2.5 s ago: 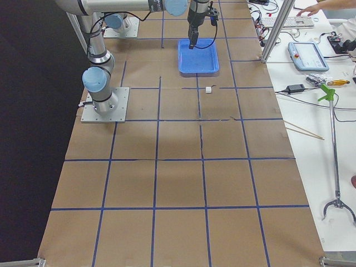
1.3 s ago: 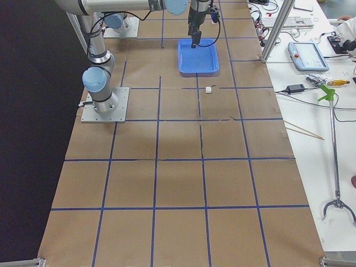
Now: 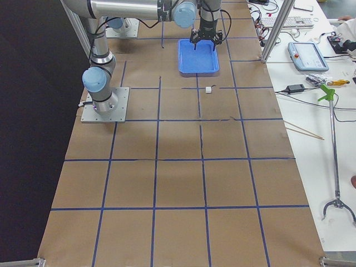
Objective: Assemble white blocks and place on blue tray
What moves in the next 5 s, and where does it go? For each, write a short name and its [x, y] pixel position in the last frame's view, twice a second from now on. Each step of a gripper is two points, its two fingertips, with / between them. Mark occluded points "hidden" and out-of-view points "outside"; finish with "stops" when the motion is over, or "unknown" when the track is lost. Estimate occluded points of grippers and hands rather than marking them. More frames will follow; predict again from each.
small white block: hidden hidden hidden [214, 22] [214, 22] [214, 22] [213, 22] [211, 23] [207, 30] [202, 40] [199, 45]
robot's left gripper: [198, 9]/[201, 16] [214, 13]/[215, 21] [220, 9]/[221, 17] [213, 14]/[214, 21] [214, 18]/[215, 24] [213, 19]/[213, 25] [215, 20]/[215, 22] [213, 19]/[212, 22] [208, 29]/[205, 32] [204, 39]/[200, 40] [200, 48]/[196, 49]
robot's right gripper: [196, 50]/[212, 51] [200, 63]/[216, 62] [199, 73]/[215, 72] [201, 84]/[215, 83] [201, 88]/[215, 88] [201, 91]/[215, 90] [202, 90]/[215, 90] [204, 90]/[212, 90] [206, 90]/[211, 90] [210, 86]/[215, 86] [208, 78]/[213, 77]

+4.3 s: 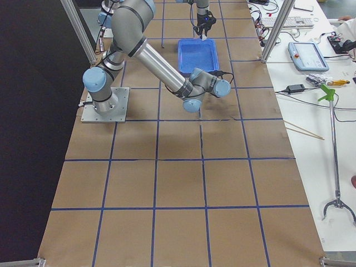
small white block: [204, 37] [199, 45] hidden hidden hidden hidden [196, 55] hidden hidden hidden hidden
robot's left gripper: [205, 36]/[201, 38] [201, 45]/[197, 46] [199, 53]/[194, 53] [200, 55]/[192, 56] [203, 47]/[191, 48] [203, 25]/[190, 27] [199, 8]/[187, 12] outside outside outside outside
robot's right gripper: [208, 89]/[214, 88] [209, 81]/[215, 80] [203, 73]/[209, 72] [201, 71]/[207, 71] [200, 71]/[206, 70] [198, 64]/[204, 64] [199, 53]/[204, 53] [197, 53]/[202, 53] [196, 58]/[201, 58] stops

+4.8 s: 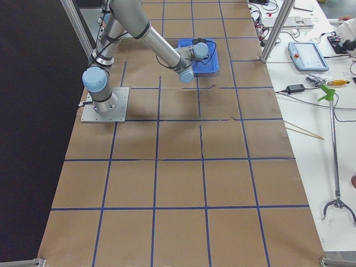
robot's right gripper: [194, 59]/[199, 59] [194, 58]/[199, 58] [194, 58]/[199, 58] [194, 58]/[199, 58] [194, 58]/[199, 58] [194, 58]/[199, 58] [193, 58]/[199, 58] [193, 58]/[200, 58] [194, 58]/[200, 58] [194, 58]/[201, 58] [197, 52]/[209, 53]

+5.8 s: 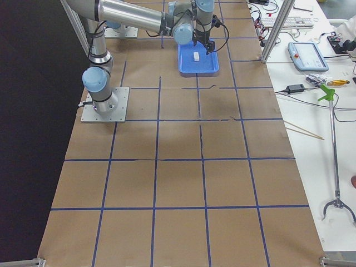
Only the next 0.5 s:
robot's right gripper: [195, 45]/[207, 54] [196, 37]/[202, 48]

